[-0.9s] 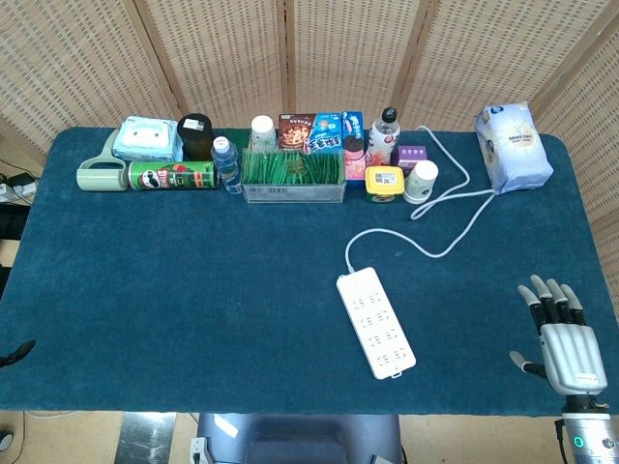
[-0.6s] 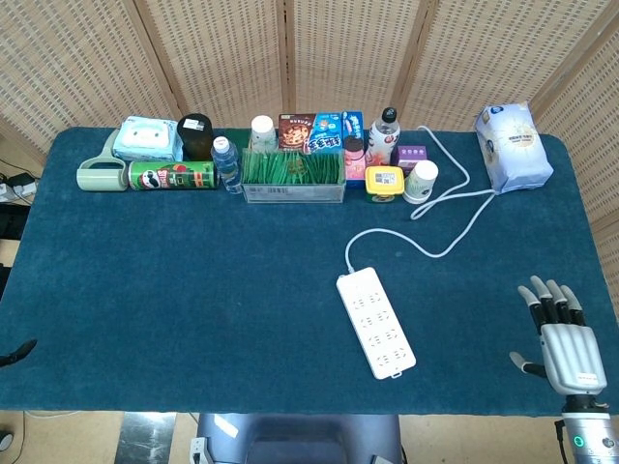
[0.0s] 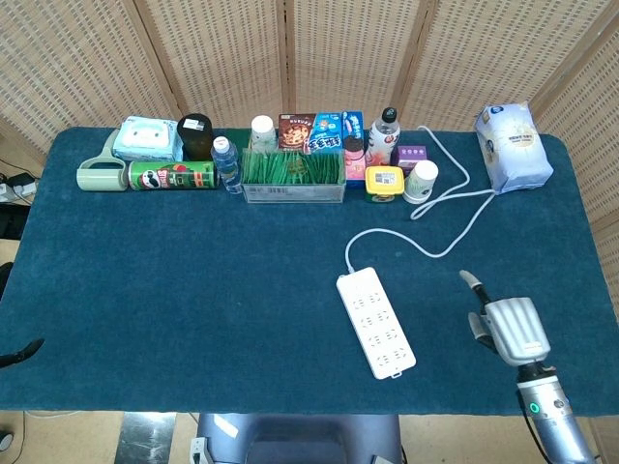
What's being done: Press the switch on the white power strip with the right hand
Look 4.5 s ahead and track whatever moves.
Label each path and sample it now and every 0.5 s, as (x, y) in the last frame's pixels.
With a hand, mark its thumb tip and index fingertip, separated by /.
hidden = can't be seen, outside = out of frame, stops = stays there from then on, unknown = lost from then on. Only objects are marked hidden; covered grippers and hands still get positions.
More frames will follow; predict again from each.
right robot hand: (471, 315)/(462, 273) (410, 304)/(396, 285) (364, 299)/(349, 284) (366, 296)/(354, 284) (368, 295)/(357, 284) (370, 296)/(360, 285) (371, 298)/(360, 286) (373, 294)/(363, 282) (407, 285)/(398, 258) (465, 321)/(468, 254)

